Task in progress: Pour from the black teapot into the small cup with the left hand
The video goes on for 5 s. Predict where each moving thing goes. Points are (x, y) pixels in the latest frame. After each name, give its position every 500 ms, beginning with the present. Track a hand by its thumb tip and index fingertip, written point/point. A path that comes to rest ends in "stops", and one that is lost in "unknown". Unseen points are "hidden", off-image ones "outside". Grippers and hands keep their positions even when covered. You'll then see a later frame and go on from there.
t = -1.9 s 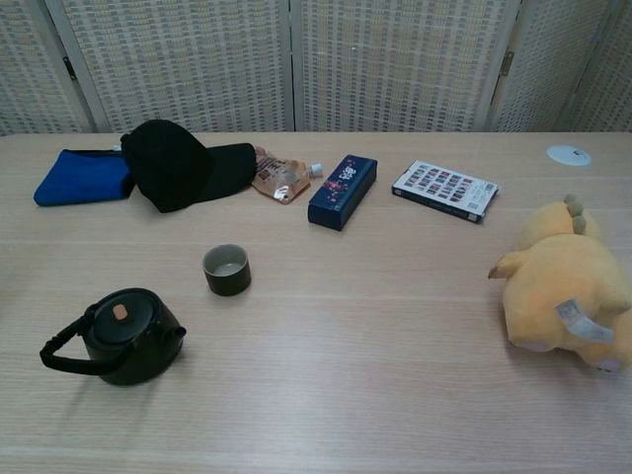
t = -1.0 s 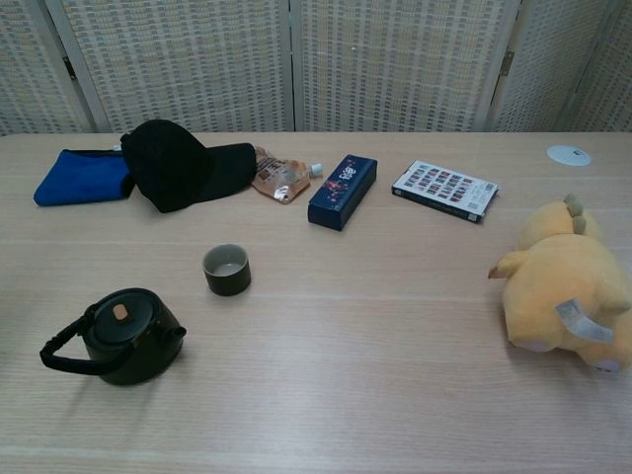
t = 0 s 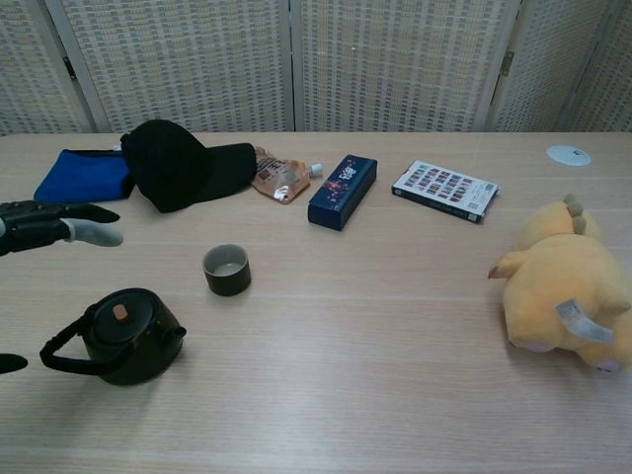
black teapot: (124, 338) (124, 338) (126, 337) (136, 311) (146, 284) (152, 269) stops
left robot hand: (27, 362)/(122, 240) (70, 380)/(163, 268) (94, 380)/(180, 274) (111, 343)/(185, 250) (118, 310)/(180, 225) (109, 294)/(167, 211) (95, 294)/(144, 227) (87, 303)/(121, 262) (90, 312)/(122, 273) (93, 319)/(124, 278) (94, 324)/(124, 283)

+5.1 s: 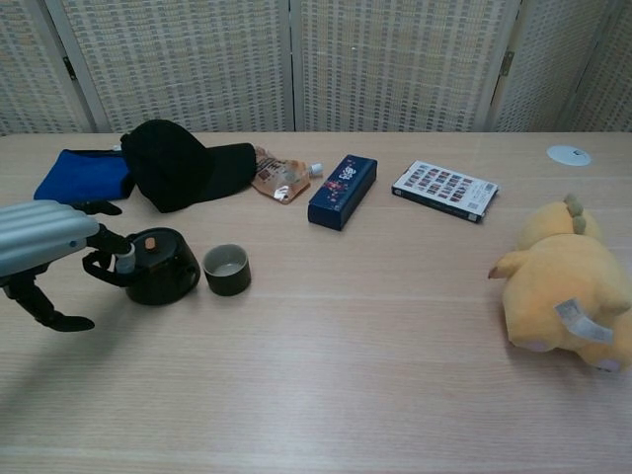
black teapot: (153, 267) (153, 267) (150, 269) (147, 274) (142, 278) (133, 283) (115, 296) (103, 267) (88, 223) (79, 210) (99, 208)
left robot hand: (94, 325)/(124, 283) (95, 333)/(123, 296) (97, 341)/(121, 309) (97, 344)/(104, 315) (99, 338)/(73, 309) (117, 324)/(65, 288) (139, 257)/(64, 255) (129, 224)/(47, 216) (113, 164)/(34, 169) (101, 162)/(23, 159) (128, 168)/(51, 163)

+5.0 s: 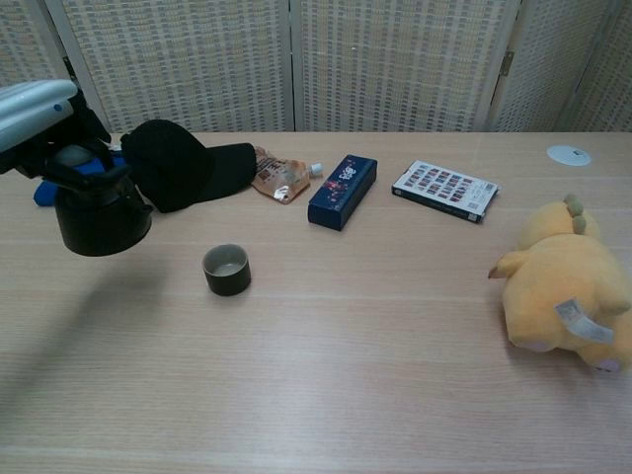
black teapot: (101, 207) (135, 205) (147, 207) (161, 212) (169, 209) (171, 204) (173, 207) (171, 207) stops
left robot hand: (130, 168)/(53, 163) (169, 173)/(100, 166) (184, 182)/(120, 175) (204, 195)/(142, 188) (214, 204)/(155, 198) (215, 211)/(161, 205) (216, 216)/(164, 211) (214, 217)/(162, 212) (212, 216)/(161, 211) stops

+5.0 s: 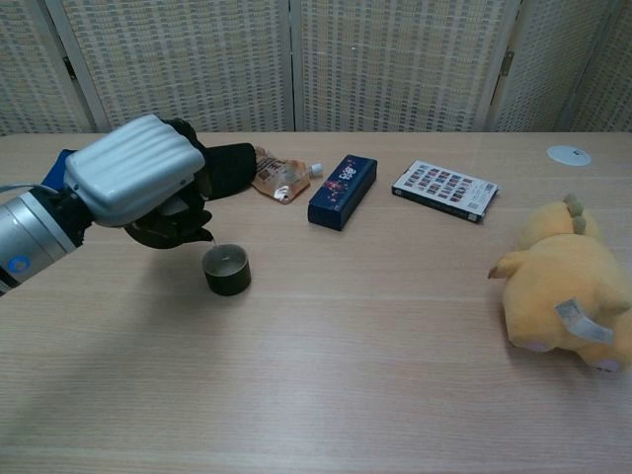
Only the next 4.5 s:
black teapot: (168, 205) (169, 208) (171, 190) (139, 195) (105, 216) (85, 238) (87, 262) (83, 269) (79, 274) (79, 274)
left robot hand: (211, 214)/(158, 209) (211, 204)/(153, 197) (199, 157)/(132, 151) (143, 134)/(73, 140) (110, 131)/(43, 165) (93, 150)/(27, 193) (100, 190)/(32, 220) (106, 208)/(51, 232) (81, 175)/(87, 201) (3, 207)/(5, 162)

